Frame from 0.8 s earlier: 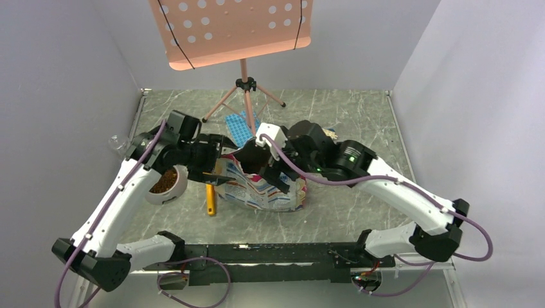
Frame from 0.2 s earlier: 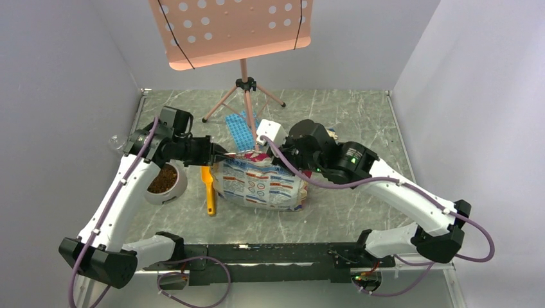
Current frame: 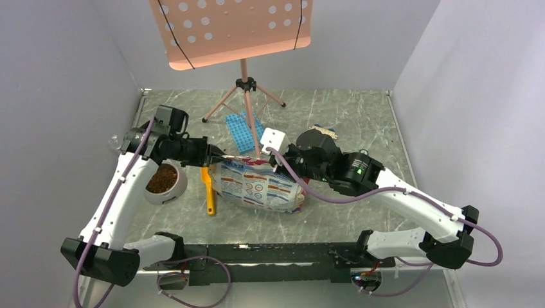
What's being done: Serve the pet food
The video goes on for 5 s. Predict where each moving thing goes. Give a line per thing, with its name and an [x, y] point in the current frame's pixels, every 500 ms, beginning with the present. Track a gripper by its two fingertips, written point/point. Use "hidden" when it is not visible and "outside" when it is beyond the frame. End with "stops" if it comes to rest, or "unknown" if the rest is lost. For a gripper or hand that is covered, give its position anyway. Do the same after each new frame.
robot's left gripper: [229, 157]/[229, 157] [226, 160]/[226, 160] [227, 160]/[227, 160] [225, 160]/[225, 160] [234, 174]/[237, 151] [244, 159]/[244, 159] [242, 158]/[242, 158] [241, 158]/[241, 158] [241, 159]/[241, 159] [237, 163]/[239, 153] [260, 165]/[265, 147]
robot's right gripper: [274, 164]/[274, 164] [246, 176]/[255, 149] [235, 166]/[235, 165] [250, 167]/[250, 167] [259, 162]/[259, 161] [270, 165]/[272, 161] [274, 164]/[274, 164] [282, 164]/[283, 163] [291, 164]/[291, 163] [299, 164]/[299, 164] [303, 166]/[303, 165]

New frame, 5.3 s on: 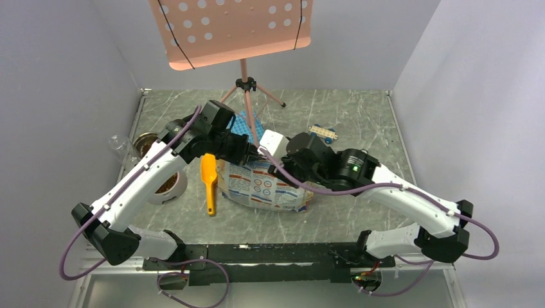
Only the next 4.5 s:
robot's left gripper: [265, 157]/[265, 157] [256, 157]/[256, 154] [246, 156]/[246, 156] [229, 155]/[229, 155] [222, 154]/[222, 151] [221, 155]/[221, 155] [224, 154]/[224, 154] [223, 154]/[223, 154] [212, 157]/[215, 135] [147, 119]/[160, 94]
robot's right gripper: [283, 173]/[291, 158] [271, 161]/[271, 160] [264, 162]/[264, 162] [264, 164]/[264, 164] [270, 165]/[271, 165] [285, 166]/[287, 162] [298, 166]/[298, 166] [308, 167]/[309, 167] [318, 163]/[344, 142] [381, 105]/[420, 111]

